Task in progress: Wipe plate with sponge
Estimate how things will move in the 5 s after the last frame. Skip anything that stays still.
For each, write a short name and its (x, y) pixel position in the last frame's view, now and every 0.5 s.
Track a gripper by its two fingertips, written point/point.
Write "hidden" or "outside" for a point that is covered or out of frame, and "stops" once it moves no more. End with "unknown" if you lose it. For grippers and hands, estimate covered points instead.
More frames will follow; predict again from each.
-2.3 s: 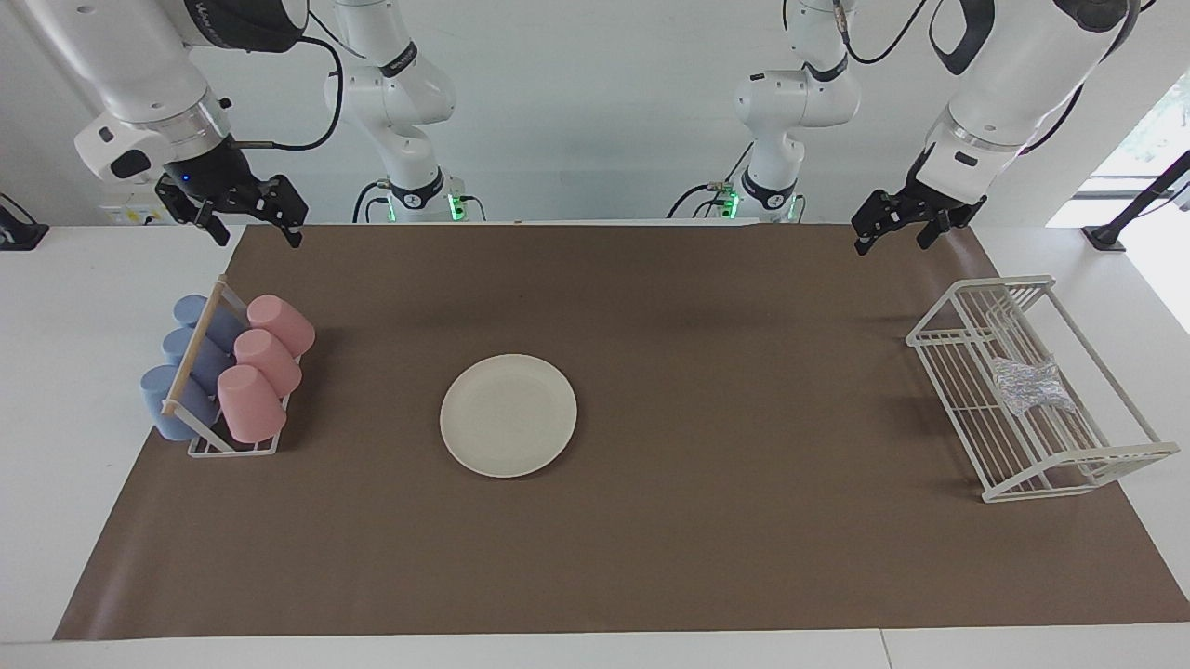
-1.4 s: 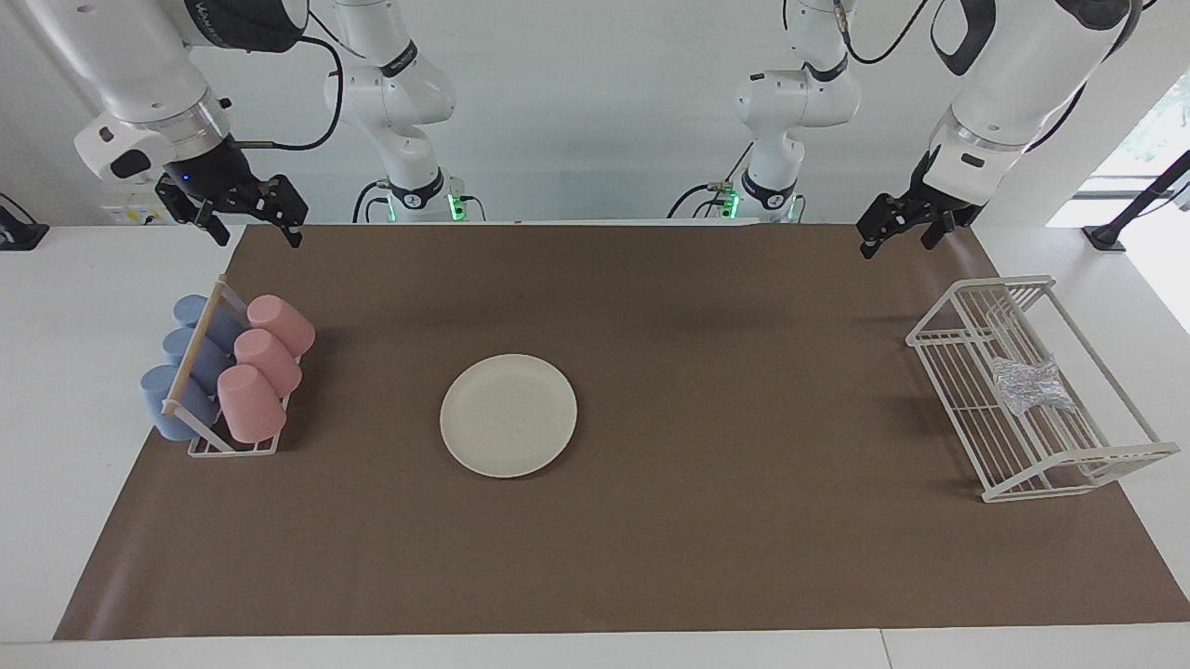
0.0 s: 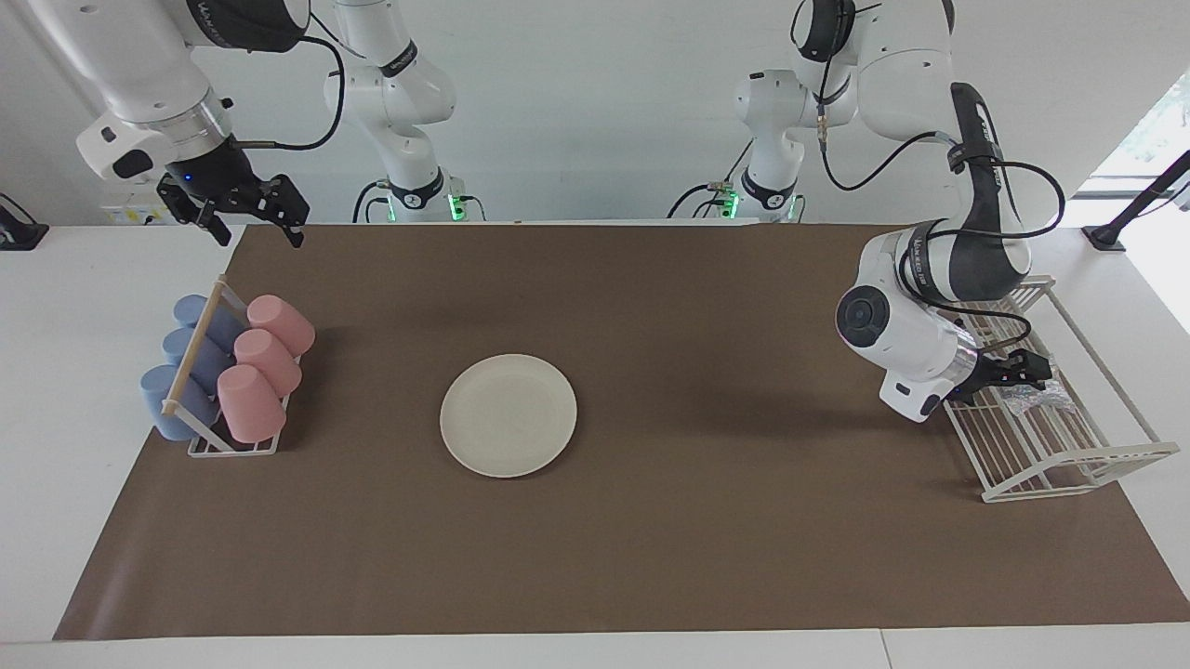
silvery mesh sponge: (1030, 385) (1030, 385) (1038, 382) (1043, 381) hidden hidden (761, 258) (680, 247) (608, 230) stops
robot's left gripper: (976, 398)/(1041, 383) (991, 401)/(1044, 388) (1023, 394)/(1026, 394) (1036, 386)/(1039, 385) (968, 327)/(971, 326) (870, 268)/(872, 267) (789, 256)/(790, 256) (700, 241)/(700, 242) (633, 226)/(633, 227) stops
robot's right gripper: (229, 241)/(296, 243) (230, 241)/(298, 243) (230, 241)/(298, 243) (230, 240)/(298, 242) (231, 240)/(298, 242) (248, 222)/(307, 238) (307, 202)/(342, 237) (411, 176)/(431, 220) (533, 178)/(537, 218) (589, 197)/(589, 235) (594, 201)/(597, 237)

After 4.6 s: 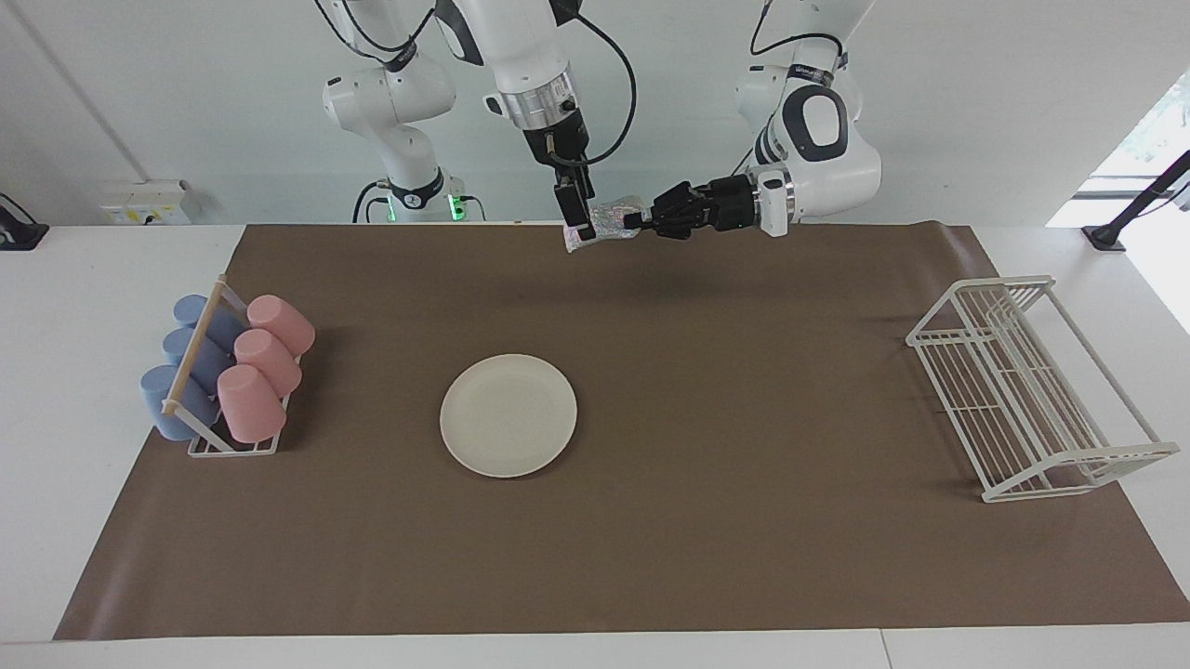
silvery mesh sponge: (602, 225) (602, 225) (601, 223) (601, 223) (575, 258) (549, 330) (534, 383) (512, 397) (510, 404) (530, 399) (487, 418)
robot's left gripper: (627, 223)/(627, 224) (628, 222)/(628, 223) (627, 219)/(627, 220) (626, 217)/(626, 222) (643, 209)/(652, 237) (696, 241)/(716, 263) (746, 265)/(782, 279) (772, 273)/(816, 283) stops
robot's right gripper: (589, 200)/(589, 238) (596, 200)/(599, 236) (600, 219)/(602, 229) (601, 222)/(602, 227) (574, 246)/(576, 251) (553, 351)/(555, 355) (534, 385)/(536, 389) (488, 408)/(490, 412) (507, 406)/(509, 410) (526, 404)/(528, 408) (482, 421)/(484, 425)

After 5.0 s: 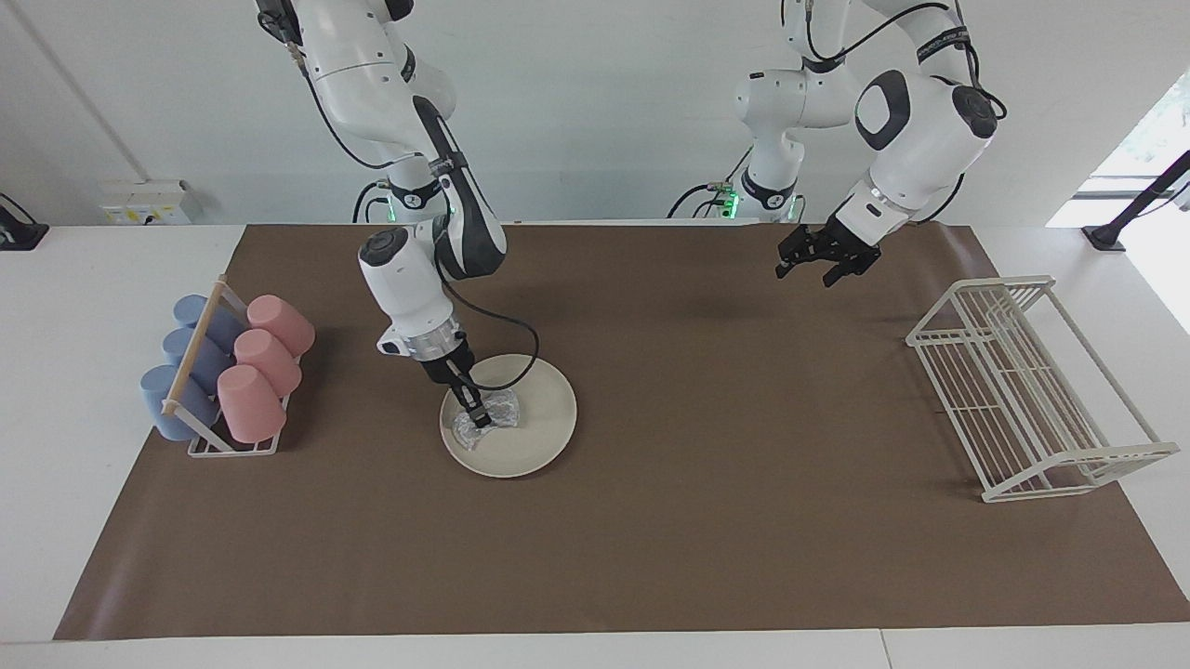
silvery mesh sponge: (485, 418) (539, 397) (543, 387) (547, 302) (567, 273) (588, 244) (599, 227) (597, 227) (598, 225) (629, 239) (687, 271)
robot's left gripper: (780, 275)/(824, 283) (782, 278)/(826, 286) (779, 279)/(822, 286) (736, 256)/(759, 271) (686, 218)/(697, 240) (641, 203)/(650, 225) (631, 213)/(639, 232) (621, 218)/(623, 221) (622, 218)/(622, 219) (642, 228)/(642, 228) (707, 261)/(708, 261)
robot's right gripper: (482, 421)/(484, 425) (535, 402)/(537, 406) (537, 393)/(539, 397) (540, 308)/(542, 313) (575, 237)/(577, 243) (598, 221)/(600, 226) (594, 224)/(596, 229) (593, 225)/(594, 231) (577, 218)/(587, 233) (438, 210)/(480, 243) (311, 236)/(369, 256)

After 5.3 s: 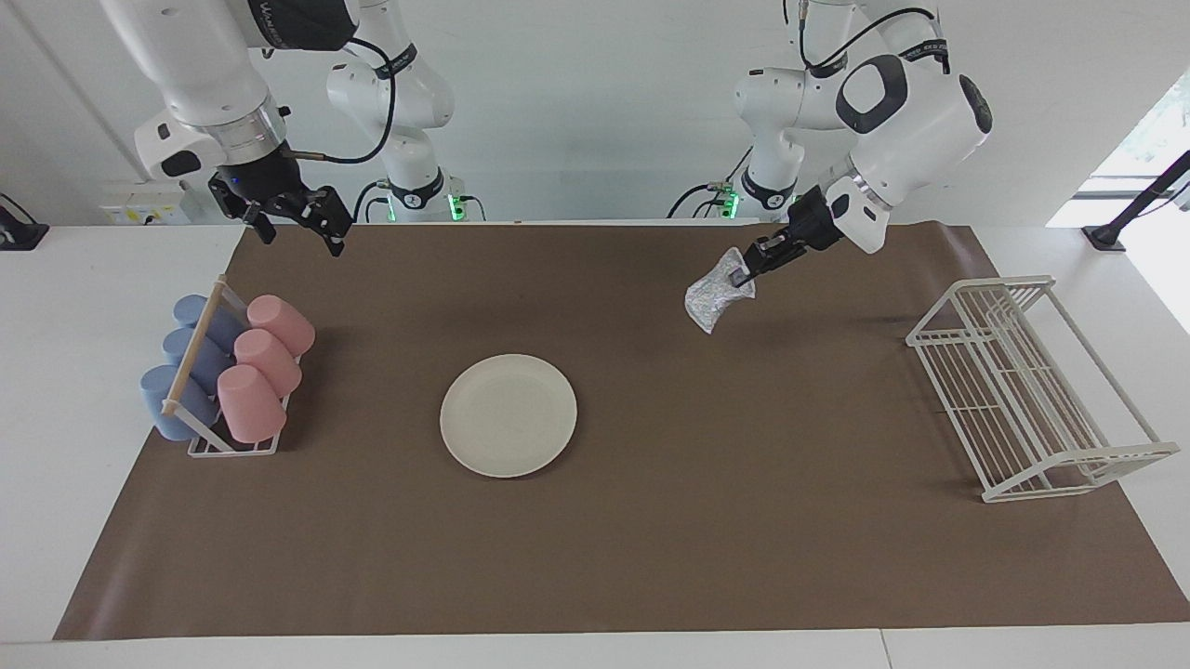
silvery mesh sponge: (718, 290) (800, 310) (911, 319) (1011, 325) (1030, 354) (1028, 360) (1019, 365) stops
robot's left gripper: (733, 280)/(734, 280) (811, 297)/(813, 296) (910, 297)/(913, 296) (1004, 316)/(1007, 314) (1015, 355)/(1018, 353) (1005, 361)/(1007, 359) (995, 370)/(1010, 357) (975, 382)/(1021, 341) (961, 362)/(1017, 321) (932, 301)/(987, 271) (878, 255)/(935, 245)
robot's right gripper: (273, 240)/(337, 252) (235, 244)/(303, 244) (244, 243)/(314, 241) (232, 241)/(301, 240) stops

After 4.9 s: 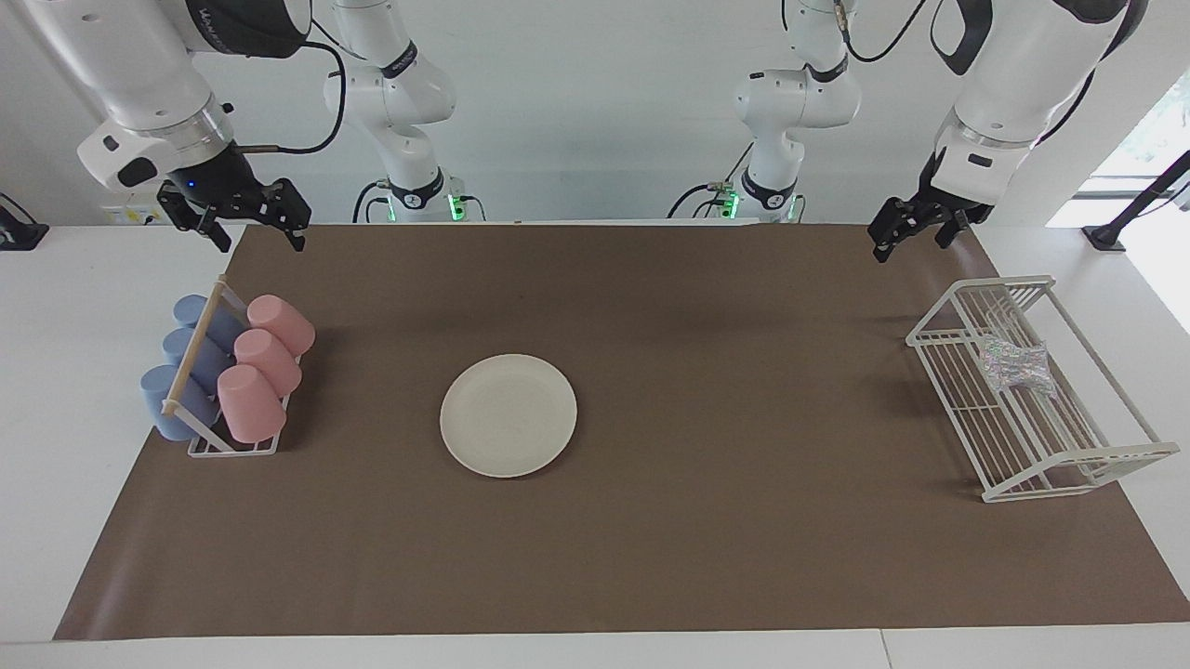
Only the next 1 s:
robot's left gripper: (885, 257)/(941, 242) (873, 252)/(928, 245) (860, 244)/(921, 238)

